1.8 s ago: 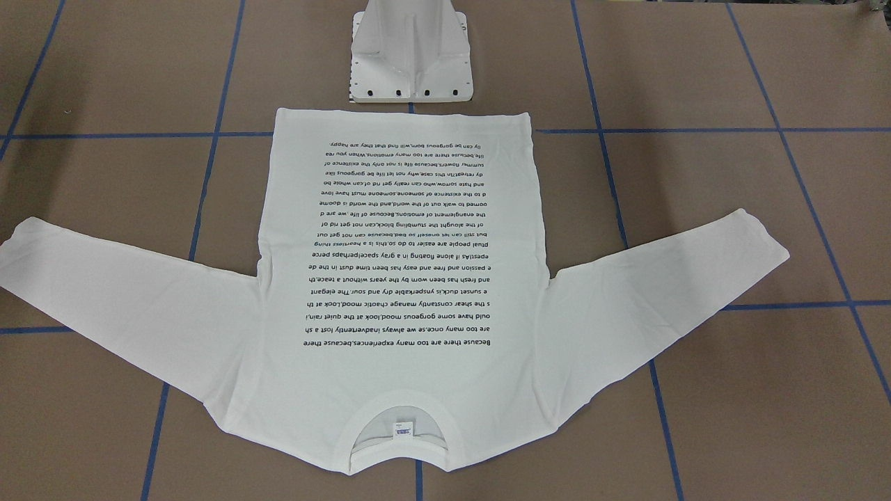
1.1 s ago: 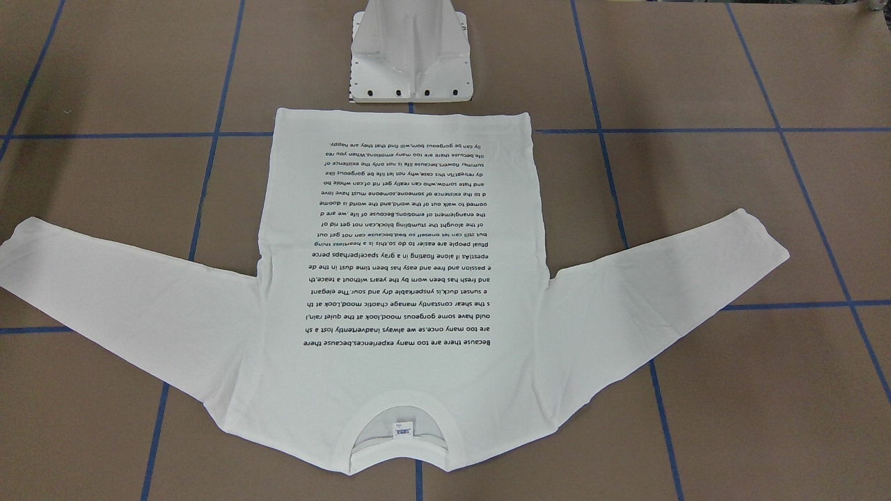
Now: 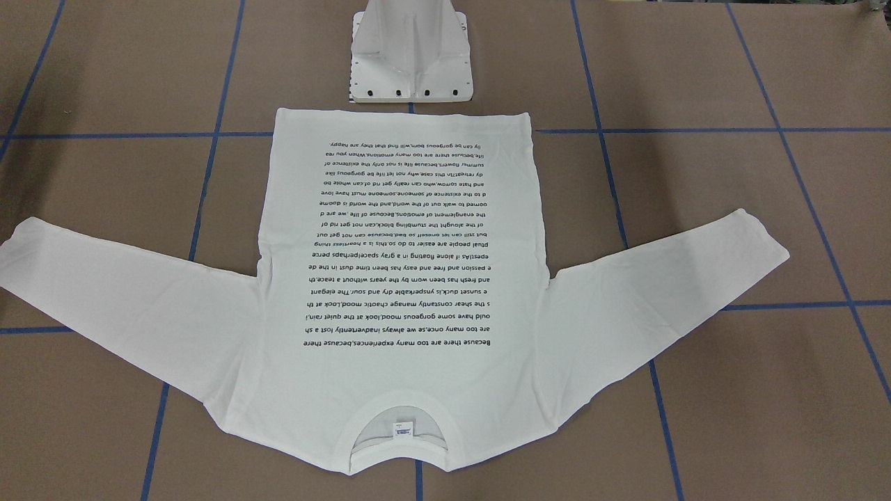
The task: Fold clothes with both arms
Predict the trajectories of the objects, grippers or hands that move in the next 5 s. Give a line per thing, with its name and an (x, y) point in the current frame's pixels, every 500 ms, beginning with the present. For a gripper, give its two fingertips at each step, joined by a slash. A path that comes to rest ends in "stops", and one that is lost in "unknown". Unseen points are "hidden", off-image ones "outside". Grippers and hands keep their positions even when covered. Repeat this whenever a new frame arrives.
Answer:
white long-sleeved printed shirt: (400, 289) (400, 289) (400, 289) (400, 289) (400, 289) (400, 289) (403, 290) (412, 291) (424, 292) (435, 292) (440, 292)
robot's right gripper: outside outside (15, 250)/outside (14, 254)/outside (6, 259)/outside (8, 265)/(6, 265) (62, 255)/(61, 255) (179, 259)/(177, 259) (358, 236)/(357, 237) (461, 210)/(460, 211) (482, 245)/(481, 245)

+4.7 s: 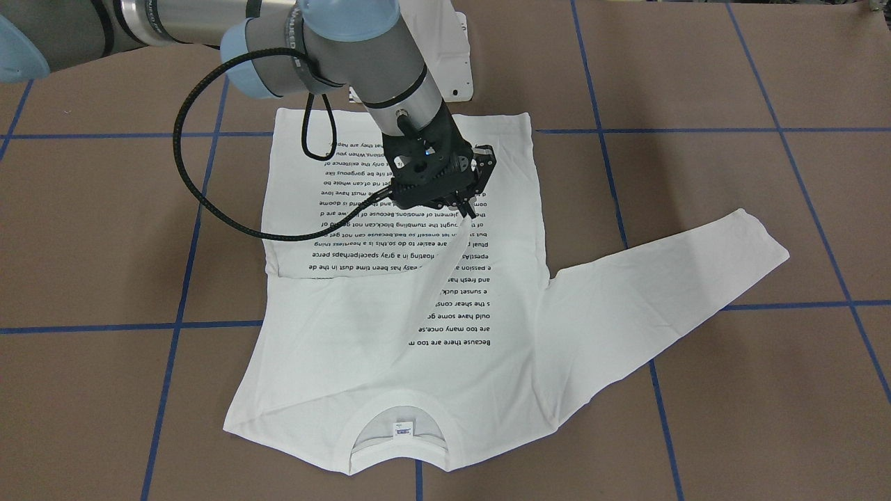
robot's left gripper: outside outside outside outside outside/(863, 226) (828, 221)/(790, 226) (792, 219)/(757, 228) (782, 223)/(747, 231) (771, 227)/(738, 233) (758, 231)/(740, 234) (737, 228)/(736, 228)
robot's right gripper: (471, 216)/(470, 217) (496, 262)/(494, 263) (537, 268)/(522, 273) (559, 259)/(508, 275) (460, 267)/(400, 274) (271, 268)/(207, 280) (151, 245)/(83, 262) (136, 236)/(67, 252) stops

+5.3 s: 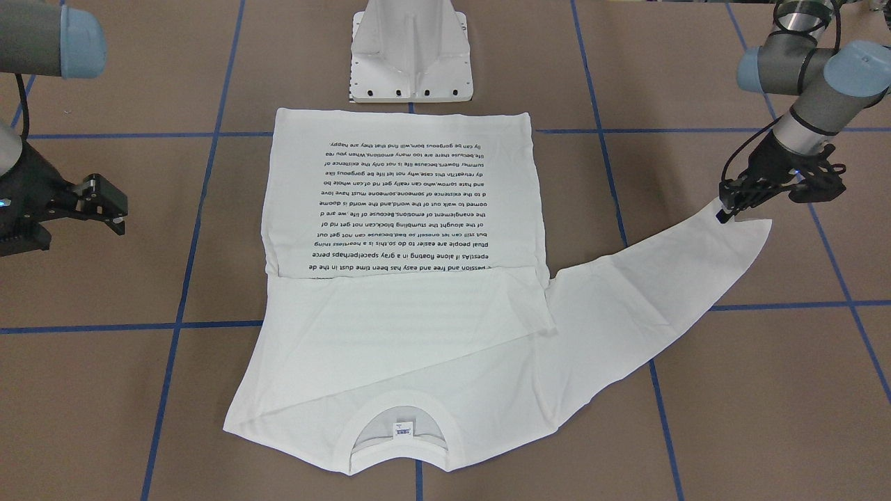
white long-sleeved printed shirt: (440, 292) (431, 294) (421, 296) (410, 295) (400, 294) stops
robot's left gripper: (721, 222)/(721, 222) (664, 236)/(663, 236) (556, 243)/(555, 243) (417, 236)/(416, 236) (377, 253)/(376, 253) (339, 281)/(338, 281) (297, 258)/(295, 258) (284, 236)/(243, 232) (324, 241)/(269, 238) (398, 220)/(346, 214) (468, 175)/(416, 167)
robot's right gripper: (122, 231)/(52, 245) (89, 213)/(22, 223) (69, 207)/(4, 215) (63, 205)/outside (64, 207)/(0, 215) (67, 208)/(3, 217) (69, 209)/(5, 218) (72, 205)/(8, 215) (96, 208)/(35, 217) (167, 193)/(113, 202) (231, 168)/(181, 175)

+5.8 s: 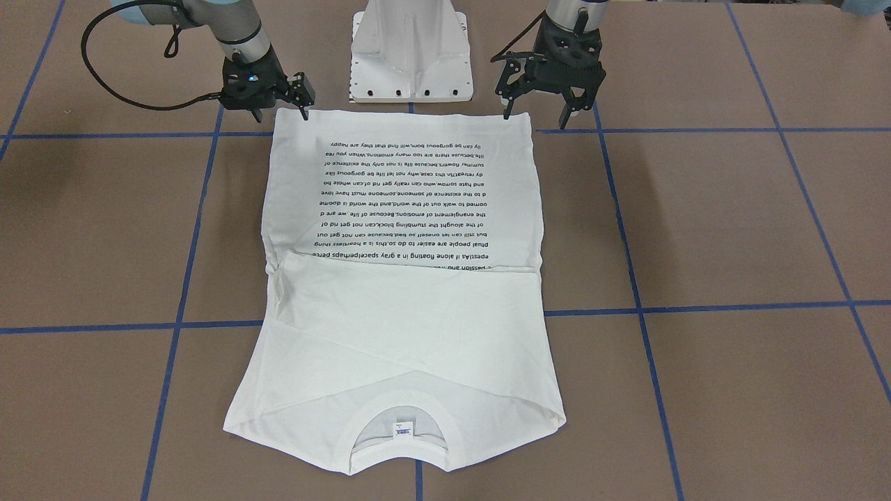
robot's left gripper: (558, 128)/(507, 118) (558, 119)/(507, 109) (555, 114)/(504, 102) (555, 114)/(504, 103) (555, 115)/(504, 104) (557, 127)/(508, 121) (540, 113)/(498, 117) (535, 113)/(496, 122) (535, 120)/(503, 129) stops
robot's right gripper: (306, 118)/(263, 121) (309, 113)/(268, 114) (301, 117)/(264, 117) (296, 118)/(269, 118) (290, 119)/(283, 119) (294, 121)/(292, 121) (296, 119)/(294, 120) (293, 122)/(292, 122) (291, 125)/(289, 125) stops

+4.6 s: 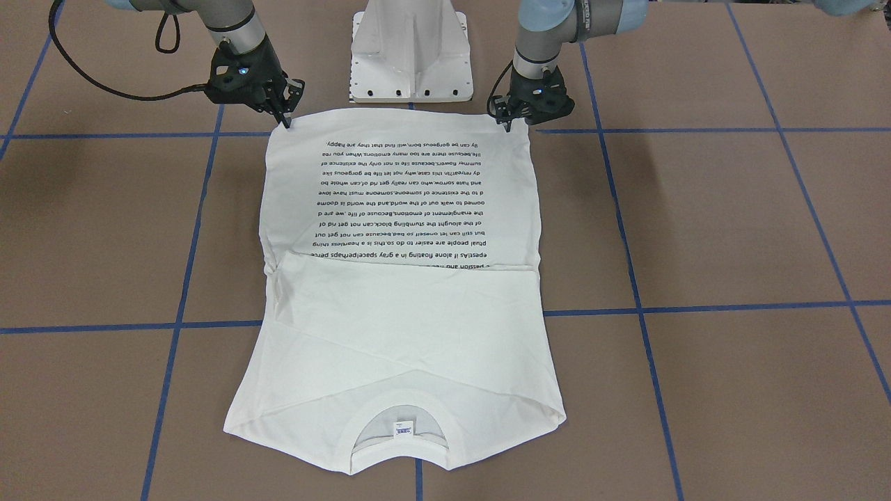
white long-sleeved printed shirt: (400, 294) (400, 294) (400, 294) (400, 293) (401, 292) (402, 291) (403, 264) (407, 241) (412, 220) (418, 238) (424, 276)
robot's left gripper: (535, 122)/(507, 130) (532, 120)/(506, 127) (529, 117)/(506, 123) (523, 119)/(509, 122) (509, 115)/(508, 115) (504, 101)/(502, 101) (515, 79)/(513, 79) (515, 23)/(513, 23) (520, 12)/(519, 12) (536, 89)/(534, 89) (573, 186)/(571, 186)
robot's right gripper: (288, 126)/(286, 126) (284, 128)/(283, 128) (282, 129)/(280, 129) (278, 131)/(276, 131) (275, 133)/(273, 133) (270, 134)/(268, 134) (251, 117)/(250, 117) (244, 58)/(242, 58) (241, 54)/(240, 54) (243, 133)/(241, 134) (257, 229)/(255, 229)

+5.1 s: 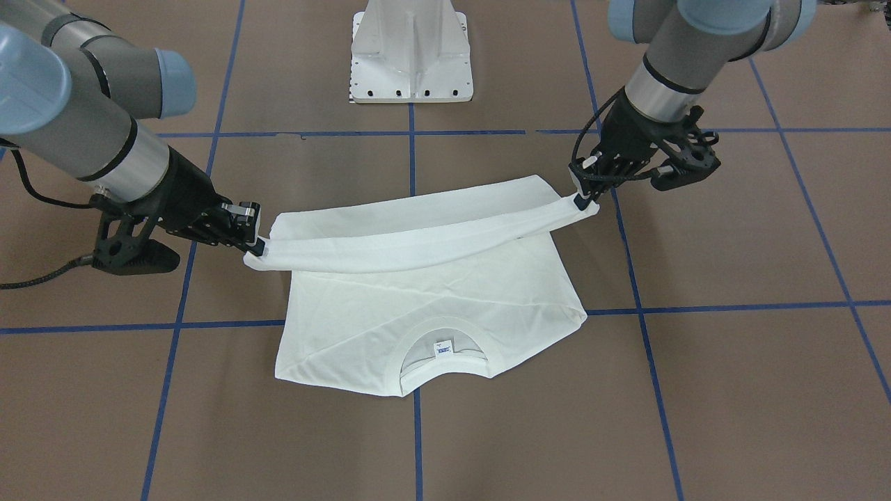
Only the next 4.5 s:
robot's left gripper: (581, 207)/(580, 208) (579, 269)/(577, 270) (584, 299)/(583, 300) (584, 303)/(582, 304) (581, 303)/(579, 303) (587, 301)/(573, 307) (622, 299)/(582, 317) (639, 291)/(600, 309) (640, 278)/(601, 295) (640, 277)/(600, 295)
robot's right gripper: (261, 252)/(259, 252) (275, 315)/(273, 315) (273, 338)/(271, 338) (273, 340)/(271, 340) (289, 337)/(287, 337) (299, 336)/(280, 337) (309, 303)/(255, 308) (304, 234)/(255, 238) (309, 218)/(265, 221) (307, 221)/(272, 224)

